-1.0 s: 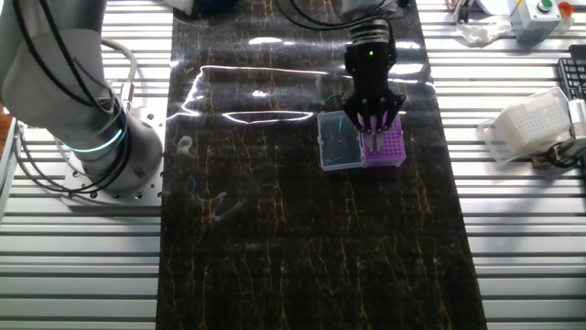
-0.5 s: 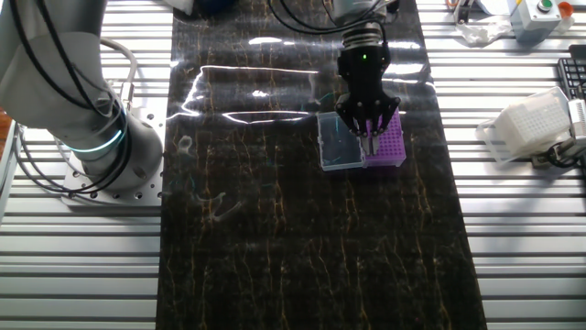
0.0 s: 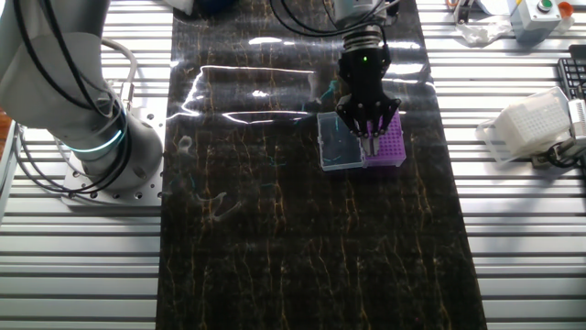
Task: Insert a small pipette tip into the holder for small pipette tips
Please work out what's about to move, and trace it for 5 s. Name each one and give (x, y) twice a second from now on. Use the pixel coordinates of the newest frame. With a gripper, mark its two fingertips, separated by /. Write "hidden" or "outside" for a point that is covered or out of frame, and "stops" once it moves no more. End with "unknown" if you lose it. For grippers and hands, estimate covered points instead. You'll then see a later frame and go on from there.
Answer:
small clear pipette tip: (372, 157) (375, 154) (375, 154) (375, 153) (376, 153) (377, 152) (378, 151) stops
gripper: (373, 155)/(374, 154) (375, 152)/(377, 152) (376, 152)/(377, 152) (377, 152)/(378, 152) (378, 151)/(379, 151) (379, 149)/(381, 149) (379, 150)/(381, 149) (381, 149)/(382, 149) stops

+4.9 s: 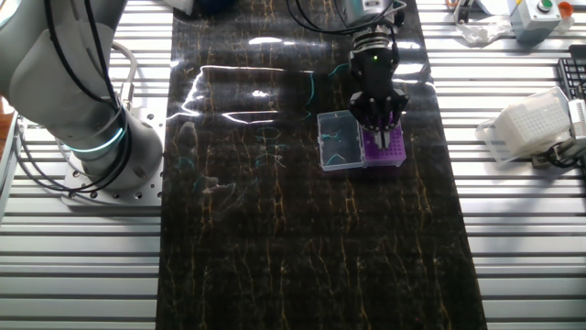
gripper: (384, 148)/(386, 148) (385, 147)/(386, 147) (385, 147)/(386, 147) (381, 147)/(391, 146) (373, 140)/(401, 137) (377, 137)/(395, 136) (383, 134)/(383, 134) (382, 133)/(382, 133) (380, 130)/(380, 130) (377, 125)/(377, 125) (376, 122)/(376, 122)

